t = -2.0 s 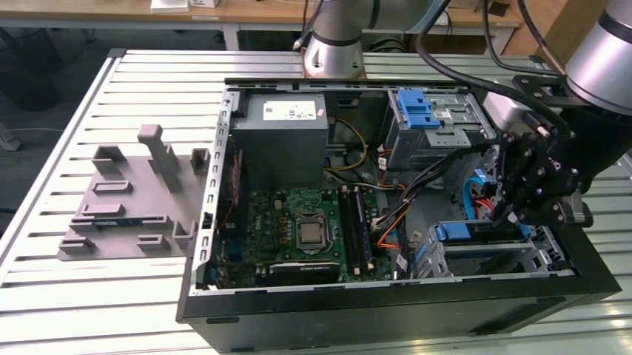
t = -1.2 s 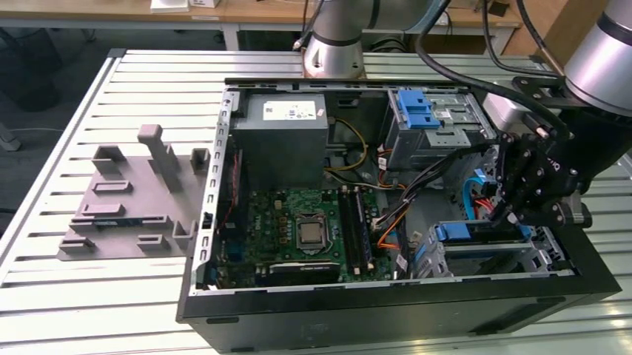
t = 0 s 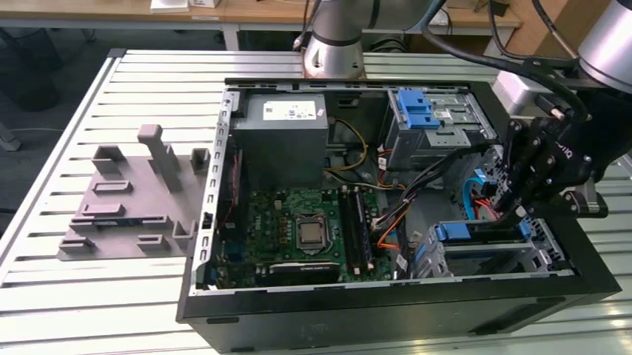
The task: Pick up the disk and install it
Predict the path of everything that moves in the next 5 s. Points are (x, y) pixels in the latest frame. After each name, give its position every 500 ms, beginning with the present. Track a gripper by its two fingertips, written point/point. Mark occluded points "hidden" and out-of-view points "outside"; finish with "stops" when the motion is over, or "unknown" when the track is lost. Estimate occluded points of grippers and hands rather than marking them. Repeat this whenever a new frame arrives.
gripper: (504, 211)/(509, 221) (506, 213)/(508, 218) (508, 215)/(508, 215) (508, 214)/(509, 214) (509, 214)/(509, 214) (508, 214)/(508, 214) (505, 213)/(506, 214) (506, 211)/(506, 212) (502, 211)/(502, 212) (502, 209)/(502, 210) (504, 206)/(504, 206)

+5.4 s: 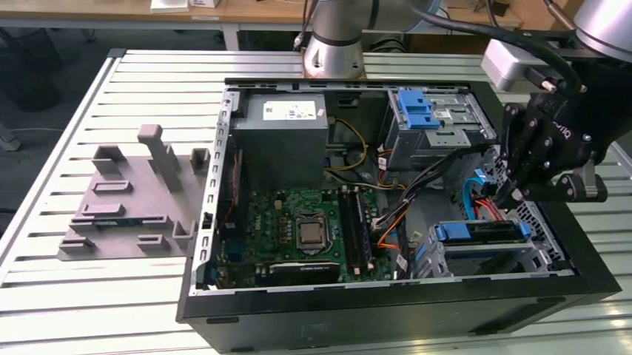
gripper: (505, 204)/(505, 204) (505, 203)/(505, 203) (505, 201)/(506, 202) (505, 200)/(505, 200) (503, 197)/(503, 197) (502, 195)/(502, 195) (497, 194)/(497, 195) (495, 191)/(495, 192) (496, 186)/(496, 187) (495, 184)/(495, 184) (492, 182)/(493, 184)

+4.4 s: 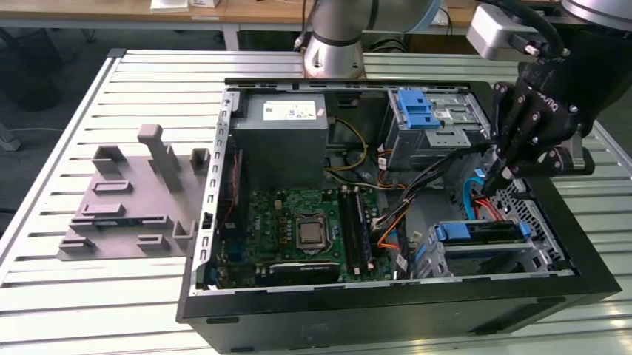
gripper: (495, 185)/(496, 185) (493, 182)/(493, 183) (489, 181)/(492, 186) (487, 178)/(492, 189) (486, 179)/(491, 189) (484, 182)/(489, 192) (482, 187)/(486, 195) (480, 191)/(483, 195) (478, 190)/(480, 194) (477, 187)/(479, 192) (480, 195)/(482, 199)

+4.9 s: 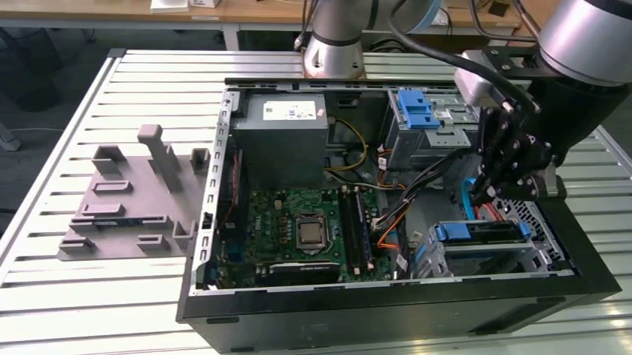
gripper: (480, 193)/(482, 197) (481, 198)/(483, 203) (483, 204)/(485, 208) (483, 207)/(485, 211) (484, 212)/(486, 217) (484, 215)/(486, 220) stops

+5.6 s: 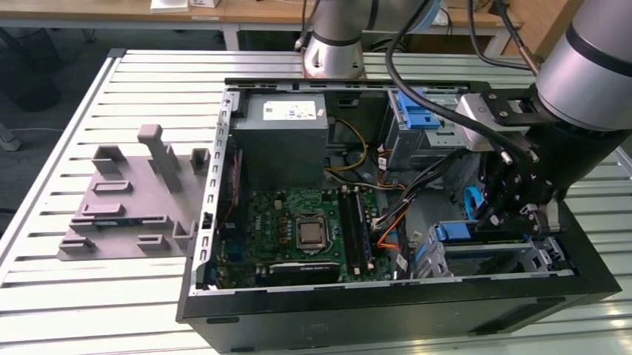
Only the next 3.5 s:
gripper: (484, 220)/(486, 224) (483, 221)/(485, 225) (483, 221)/(485, 226) (481, 216)/(488, 230) (485, 211)/(491, 226) (489, 207)/(495, 221) (493, 212)/(493, 213) (494, 211)/(494, 212)

